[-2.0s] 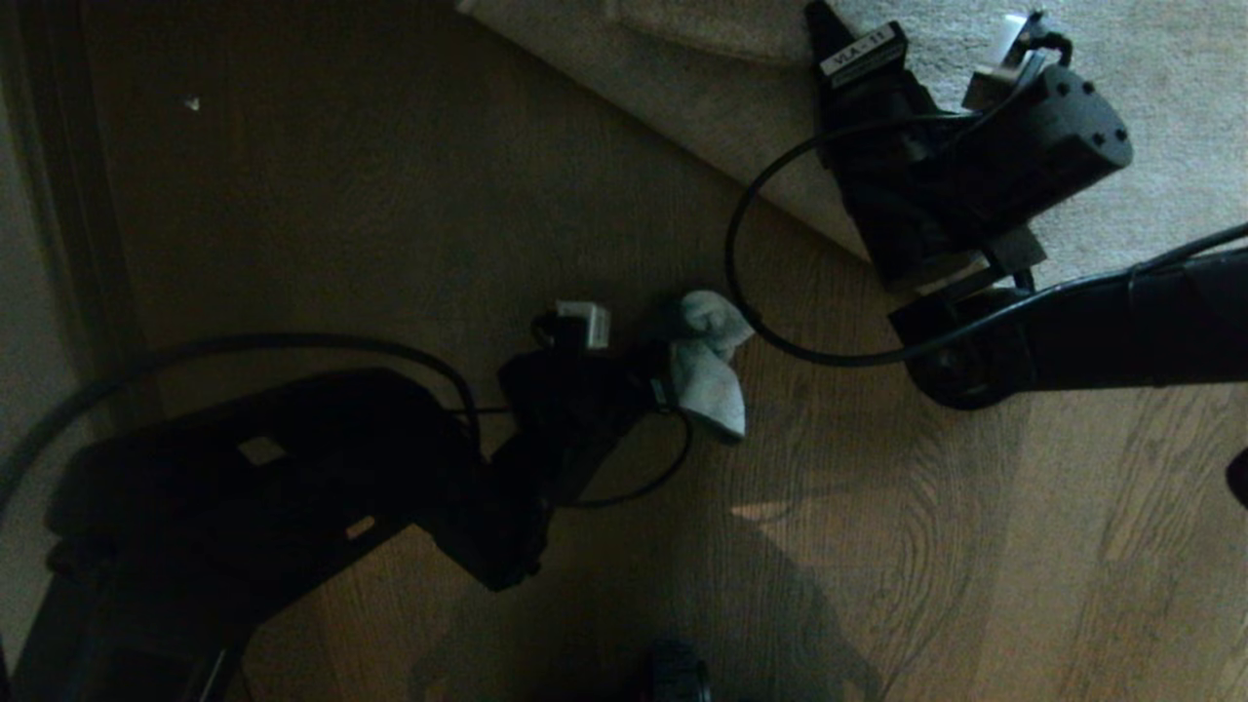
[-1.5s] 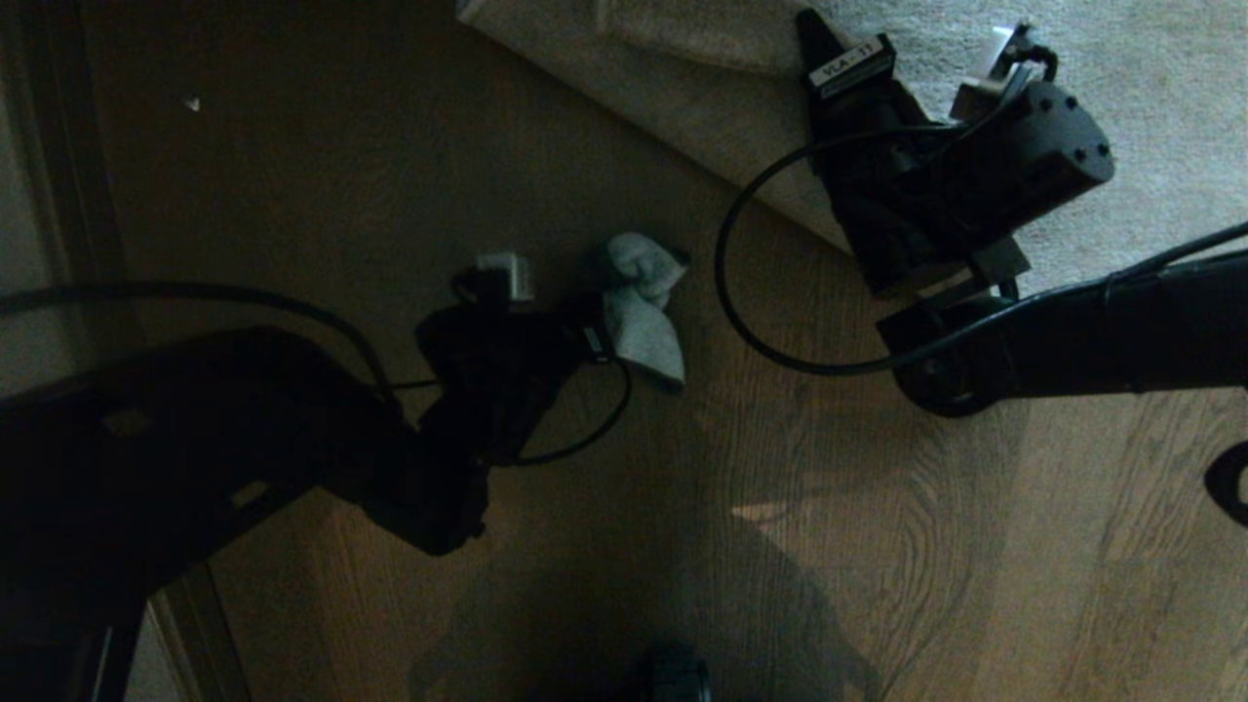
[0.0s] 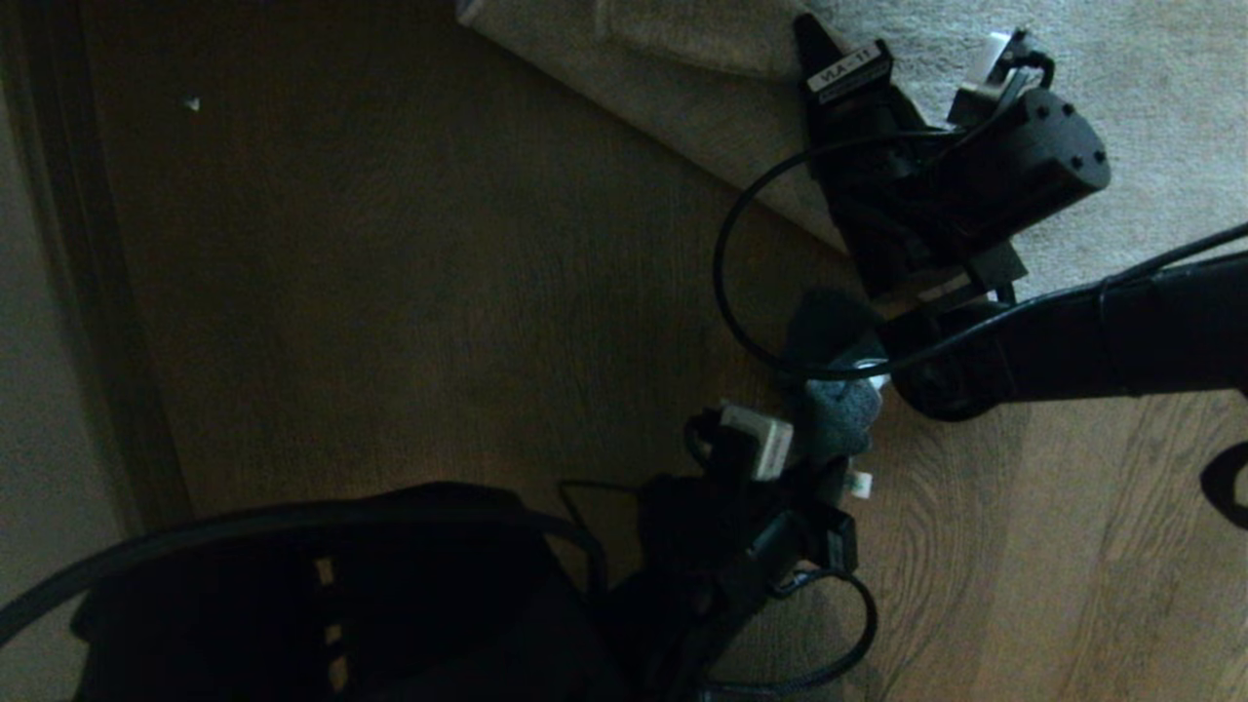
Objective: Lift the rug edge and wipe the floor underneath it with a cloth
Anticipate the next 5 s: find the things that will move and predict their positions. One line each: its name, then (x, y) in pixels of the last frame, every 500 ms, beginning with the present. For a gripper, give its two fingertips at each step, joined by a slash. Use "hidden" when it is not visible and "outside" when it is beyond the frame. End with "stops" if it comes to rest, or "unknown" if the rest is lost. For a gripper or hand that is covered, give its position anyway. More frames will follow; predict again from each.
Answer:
grey-green cloth: (835, 374) (797, 363) (720, 315) (641, 276) (660, 296) (808, 427) (867, 520) (827, 486) (791, 439) (726, 390) (663, 331)
robot's left gripper: (848, 455)/(852, 456) (739, 373)/(741, 373) (653, 301)/(656, 301) (559, 265)/(561, 265) (631, 323)/(634, 323) (926, 550)/(932, 553) (915, 620)/(920, 623) (866, 548)/(869, 549) (768, 460)/(771, 461) (665, 378)/(667, 378) (594, 308)/(596, 308)
robot's right gripper: (821, 27)/(822, 38) (815, 36)/(816, 47) (813, 37)/(814, 48) (812, 36)/(814, 47) (812, 37)/(813, 48) (814, 37)/(815, 47) (815, 38)/(817, 48) (821, 46)/(822, 56) (815, 58)/(816, 67) stops

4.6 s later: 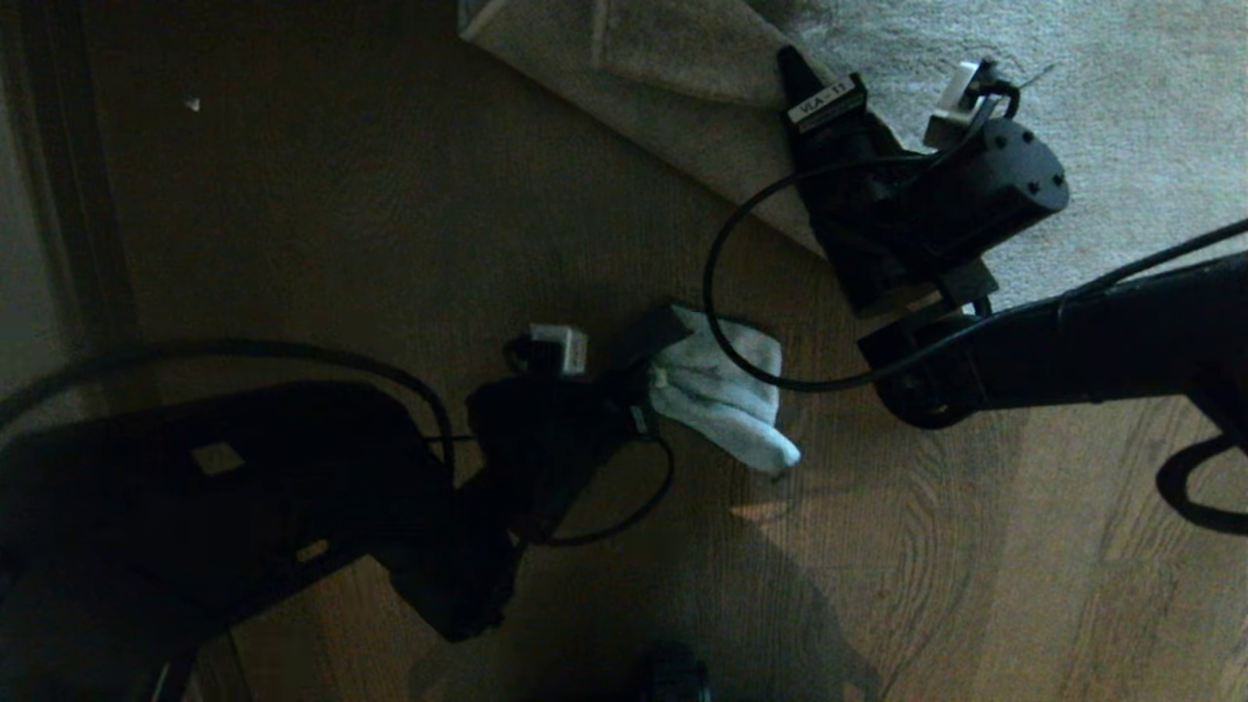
grey-green cloth: (710, 378) (651, 320) (693, 354) (793, 484) (842, 531) (808, 466) (780, 422) (722, 377) (658, 323) (692, 356) (782, 480)
robot's left gripper: (646, 361)/(648, 362) (588, 295)/(590, 295) (690, 333)/(693, 333) (911, 610)/(916, 614) (900, 633)/(905, 636) (843, 486)/(847, 487) (776, 418)/(779, 419) (669, 353)/(671, 354) (565, 289)/(568, 288) (656, 345)/(659, 346) (825, 581)/(828, 584)
robot's right gripper: (808, 65)/(810, 75) (810, 61)/(812, 70) (805, 67)/(807, 76) (805, 70)/(807, 79) (806, 71)/(807, 81) (812, 74)/(814, 83) (832, 32)/(833, 42) (829, 38)/(830, 48) (817, 59)/(818, 68) (811, 69)/(813, 78) (815, 70)/(817, 79)

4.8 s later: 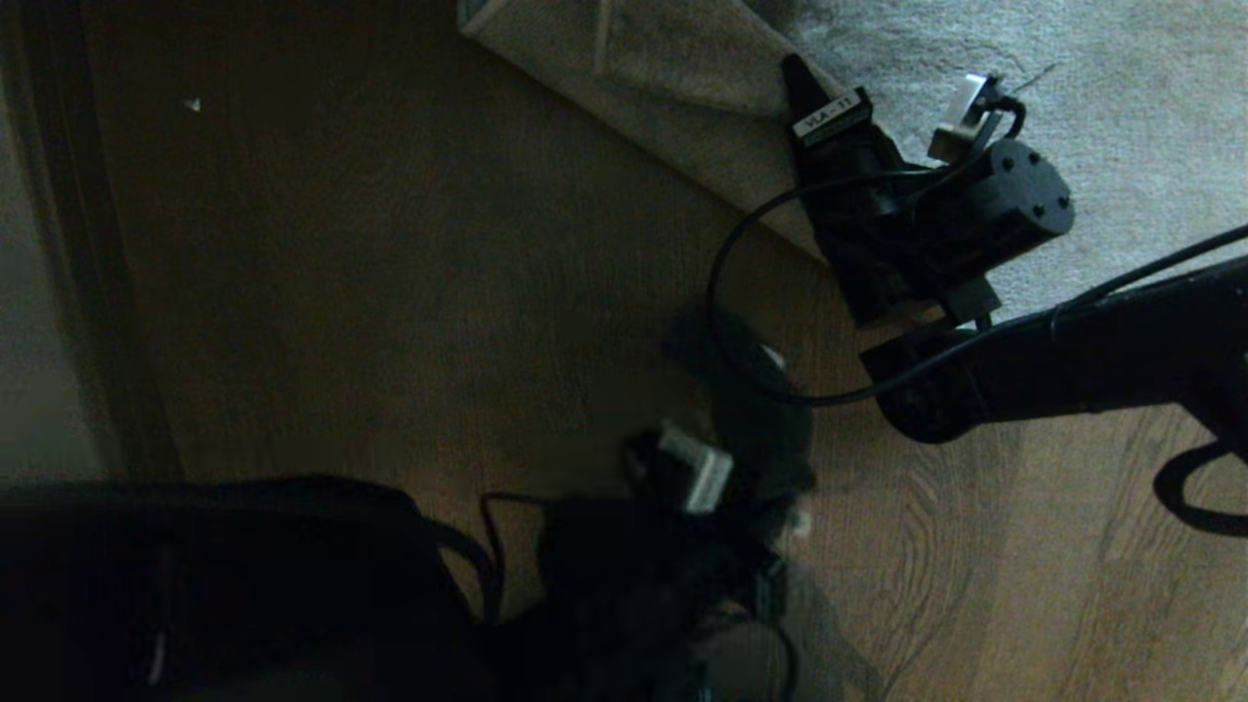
grey-green cloth: (749, 409) (777, 484) (741, 443) (672, 390) (632, 359) (601, 352) (559, 367) (464, 382) (361, 399) (265, 431) (195, 527)
robot's left gripper: (792, 493)/(795, 495) (800, 572)/(803, 574) (697, 426)/(700, 427) (600, 361)/(602, 361) (567, 328)/(570, 328) (534, 348)/(537, 348) (495, 384)/(497, 385) (398, 406)/(400, 406) (268, 417)/(271, 417) (194, 470)/(198, 470) (106, 592)/(111, 592)
robot's right gripper: (814, 72)/(815, 81) (814, 71)/(816, 80) (807, 79)/(808, 87) (798, 87)/(800, 96) (792, 90)/(794, 99) (792, 90)/(794, 99) (787, 100)/(789, 109) (775, 95)/(777, 103) (758, 95)/(760, 103) (752, 101)/(755, 109) (750, 111)/(754, 119)

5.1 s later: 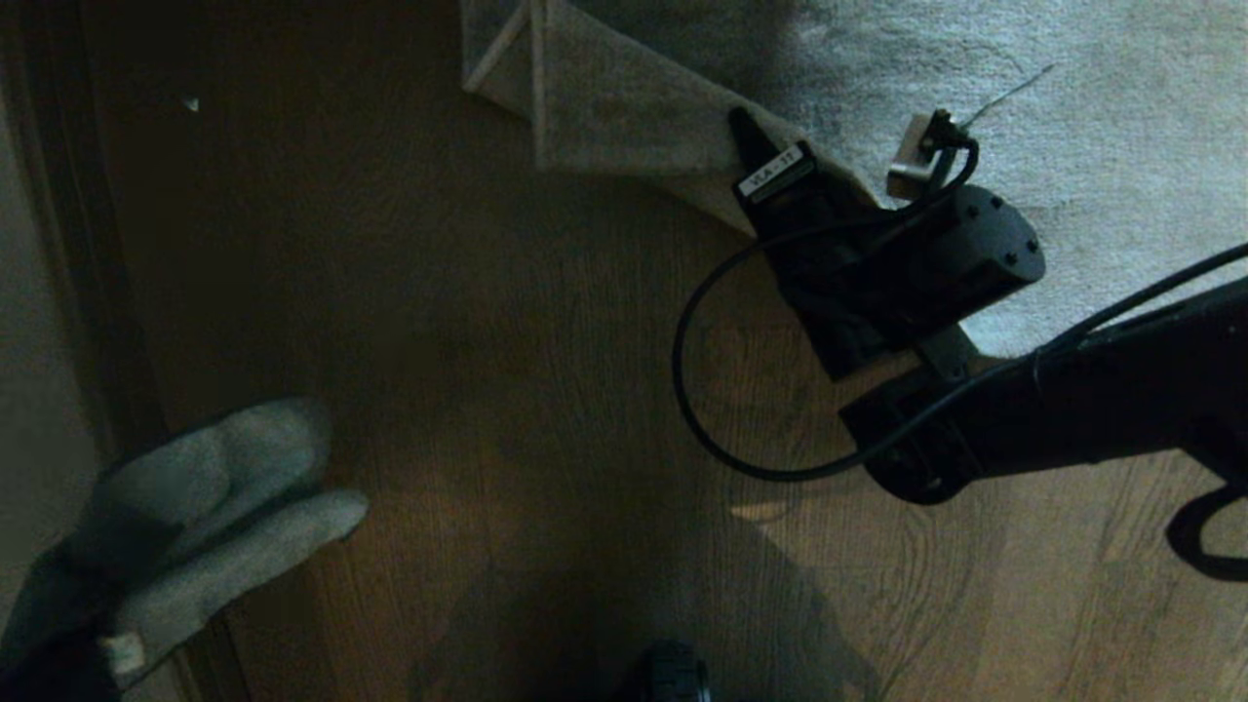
grey-green cloth: (185, 540) (191, 562) (196, 585) (201, 603) stops
light grey rug: (915, 146) (914, 145) (913, 143) (911, 143) (905, 148) (902, 150) (904, 150) (907, 148) (901, 148) (862, 167) (857, 176)
robot's left gripper: (97, 615)/(101, 615) outside stops
robot's right gripper: (750, 113)/(754, 121) (746, 118)/(750, 125) (742, 90)/(746, 99) (744, 45)/(747, 56) (735, 90)/(741, 99) (732, 102)/(737, 111) (724, 100)/(736, 119) (732, 55)/(762, 116) (696, 32)/(738, 116) (591, 172)/(658, 220) (566, 259)/(629, 301)

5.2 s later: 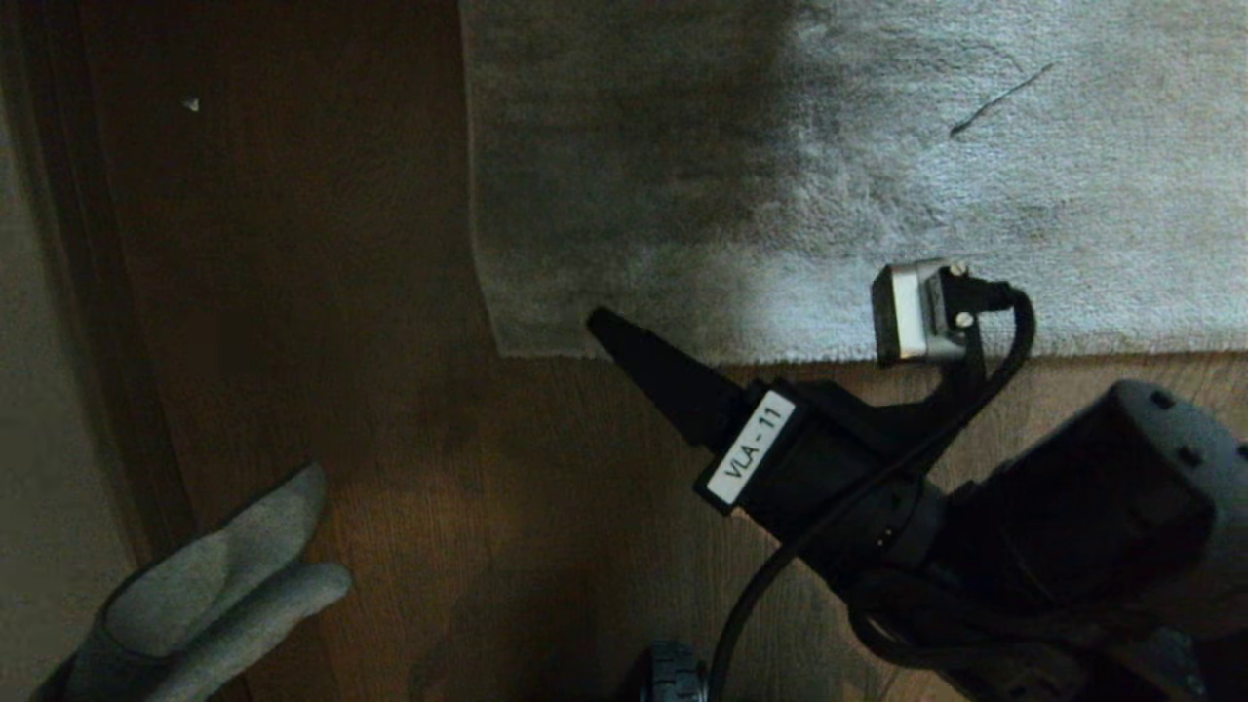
robot's right gripper: (597, 311)/(642, 335) (628, 408)/(629, 408) (705, 391)/(707, 392) (732, 361)/(734, 362) (736, 354)/(738, 354) (738, 349)/(740, 349) (746, 336)/(748, 337) (737, 311)/(739, 312) (684, 334)/(686, 334) (666, 317)/(668, 317) (703, 341)/(705, 341)

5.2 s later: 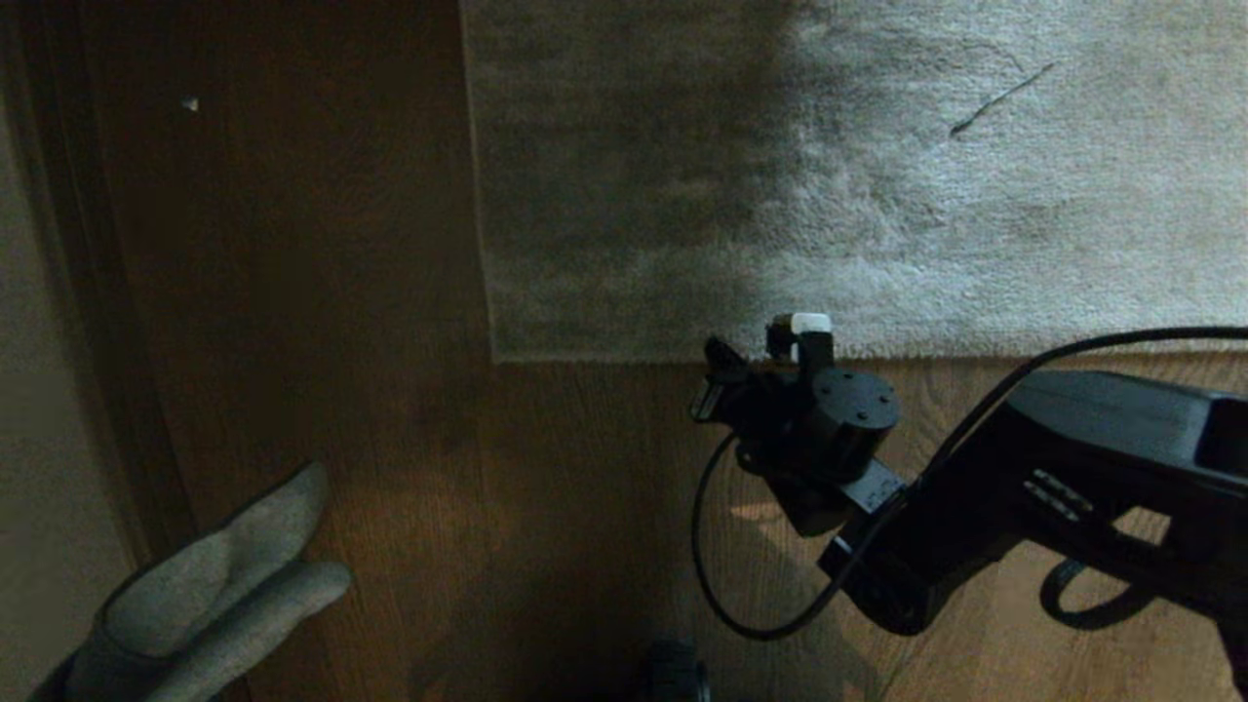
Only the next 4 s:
robot's right gripper: (712, 339)/(714, 339) (723, 317)/(725, 317) (732, 322)/(734, 322) (732, 323)/(733, 323) (722, 319)/(723, 319) (751, 320)/(753, 320) (981, 361)/(983, 361) (1203, 462)/(1206, 462) outside

